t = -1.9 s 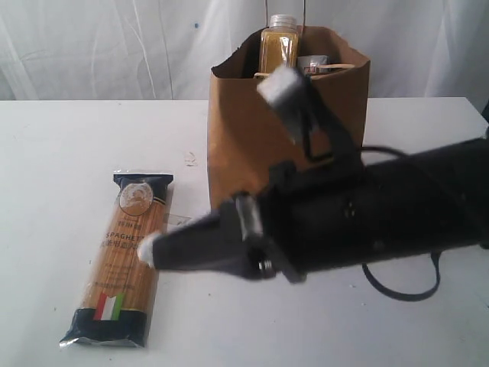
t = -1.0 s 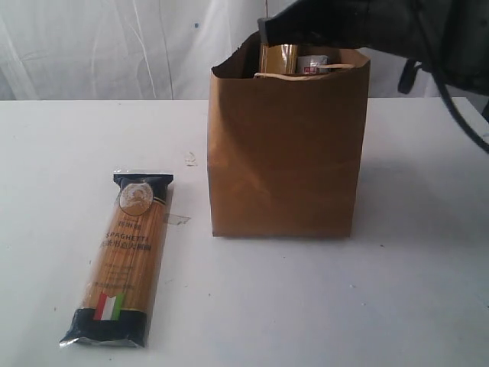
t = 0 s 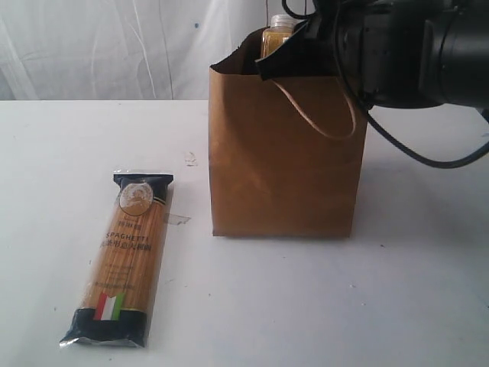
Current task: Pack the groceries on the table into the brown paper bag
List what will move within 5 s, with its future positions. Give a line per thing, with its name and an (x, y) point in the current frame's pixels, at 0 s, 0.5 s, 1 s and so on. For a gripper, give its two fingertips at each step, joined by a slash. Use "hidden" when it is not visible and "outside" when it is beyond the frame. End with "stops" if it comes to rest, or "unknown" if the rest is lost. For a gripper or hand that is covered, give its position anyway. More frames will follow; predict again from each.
robot's right gripper: (302, 45)/(326, 35) (311, 10)/(334, 2) outside (446, 87)/(447, 87) outside outside outside outside outside outside outside

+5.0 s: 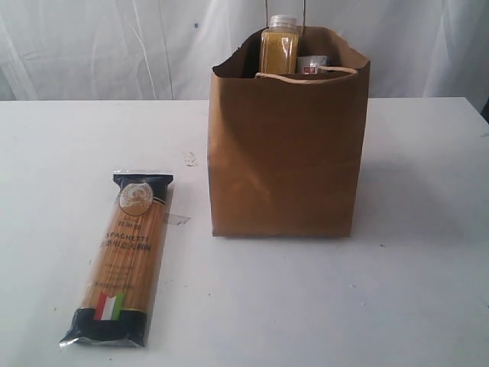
robot's left gripper: outside outside outside outside outside (70, 141)/(73, 141) (31, 114)/(34, 115) outside (120, 134)/(122, 134) (89, 156)/(121, 169) (80, 148)/(139, 152)

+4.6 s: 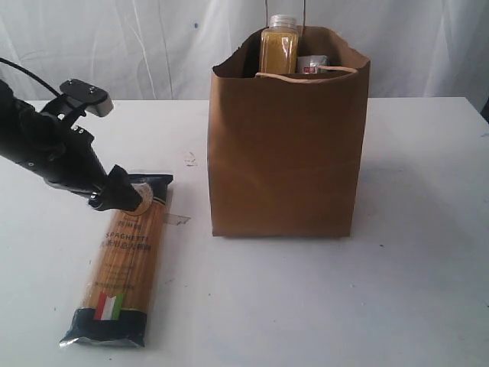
spaghetti packet: (125, 260) (125, 260) (125, 260) (125, 260) (125, 260) (116, 262) (93, 266) (67, 183) (94, 115) (70, 54) (210, 12)
robot's left gripper: (79, 149)/(131, 171) (77, 149)/(137, 150) (99, 167)/(156, 169) (103, 182)/(162, 185) (113, 188)/(171, 189) (116, 195)/(172, 195) (122, 195)/(150, 198) (53, 93)/(85, 99) (34, 29)/(67, 30) outside outside

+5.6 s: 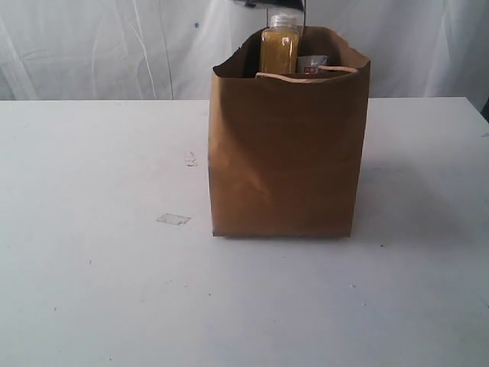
spaghetti packet: (271, 3) hidden hidden hidden (256, 42) (283, 31) (310, 20) (325, 11) (299, 14) (288, 26) (284, 41)

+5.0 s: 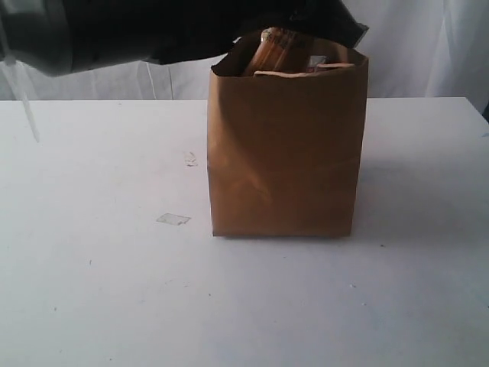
spaghetti packet: (284, 41) (285, 43) (302, 44) (318, 45) (335, 46) (344, 48) (350, 49) stops
robot's left gripper: outside outside outside outside/(307, 14) outside/(314, 17) outside/(316, 8) outside/(298, 3) outside outside outside outside

